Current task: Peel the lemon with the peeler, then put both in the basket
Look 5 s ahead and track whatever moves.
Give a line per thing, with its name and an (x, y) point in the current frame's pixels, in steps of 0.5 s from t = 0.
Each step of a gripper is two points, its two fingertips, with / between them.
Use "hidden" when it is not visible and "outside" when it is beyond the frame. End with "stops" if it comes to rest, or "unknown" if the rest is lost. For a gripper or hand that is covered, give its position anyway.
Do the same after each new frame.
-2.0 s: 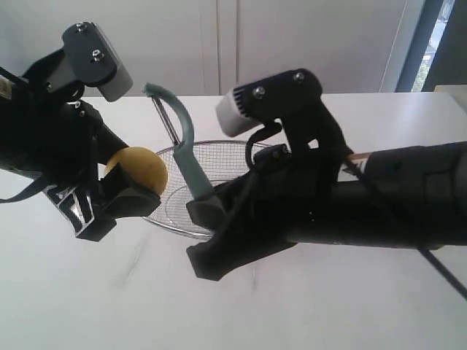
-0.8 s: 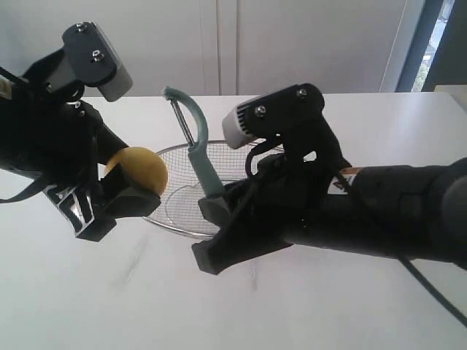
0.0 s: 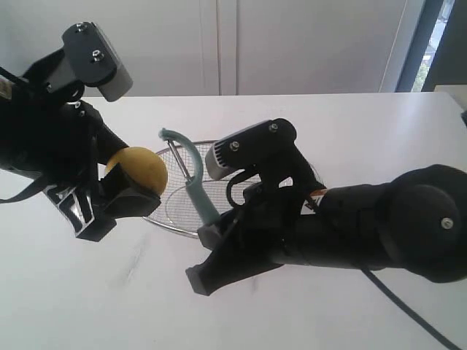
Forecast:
teal peeler: (193, 185) (199, 175) (205, 164) (200, 165) (193, 170) (185, 174) (182, 182) (180, 183) (178, 172) (179, 143) (247, 107)
robot's right gripper: (204, 237)/(223, 223) (194, 235)/(214, 221) (207, 228)/(227, 208) (230, 215)/(248, 197) (218, 210)/(236, 195) (199, 224)/(217, 210) (201, 226)/(220, 212) (192, 234)/(212, 218) (197, 204)/(218, 188) (185, 167)/(207, 151) (266, 121)/(287, 111)

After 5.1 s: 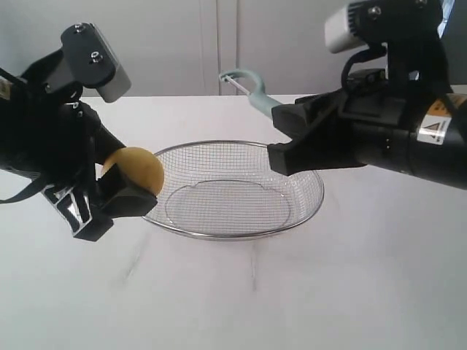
teal peeler: (260, 100) (260, 125) (252, 155) (249, 167) (248, 181) (247, 189) (247, 189) (245, 191) (242, 195) (239, 198) (239, 198)
robot's right gripper: (277, 118)/(298, 109) (269, 137)/(288, 130) (258, 166)/(275, 159) (253, 176)/(269, 170) (252, 194)/(267, 186) (252, 203)/(266, 195) (251, 202)/(265, 194) (252, 202)/(267, 193) (248, 204)/(271, 191) (245, 163)/(271, 150) (280, 123)/(297, 115)

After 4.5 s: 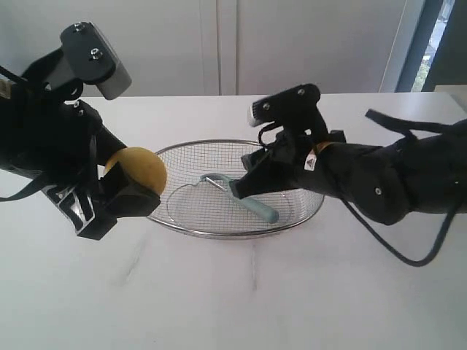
yellow lemon: (135, 174) (135, 174) (135, 174) (146, 151) (174, 145) (184, 141) (188, 149) (190, 166) (192, 182) (195, 190) (197, 191)
robot's left gripper: (122, 158)/(152, 203) (122, 158)/(152, 203) (122, 158)/(152, 203) (133, 130)/(166, 172) (164, 115)/(197, 151) (155, 136)/(185, 161) (175, 166)/(204, 184) (175, 174)/(205, 192) (173, 174)/(206, 195) (163, 144)/(197, 170) (155, 137)/(157, 139)
robot's right gripper: (245, 163)/(271, 150) (280, 123)/(297, 115) (333, 128)/(333, 128) (360, 151)/(360, 151) stops

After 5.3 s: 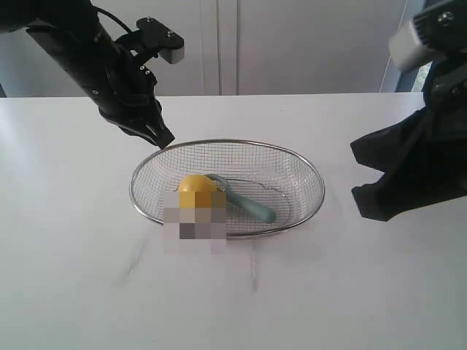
robot's left gripper: (155, 136)/(157, 137) (156, 134)/(157, 136) (134, 66)/(136, 69) (103, 99)/(106, 101) (22, 185)/(25, 186) outside outside outside outside stops

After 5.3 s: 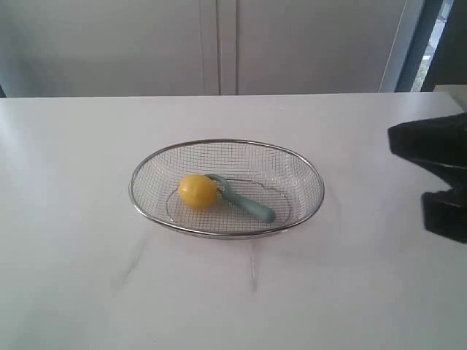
robot's right gripper: (397, 138)/(397, 138) outside outside outside outside outside outside outside stops

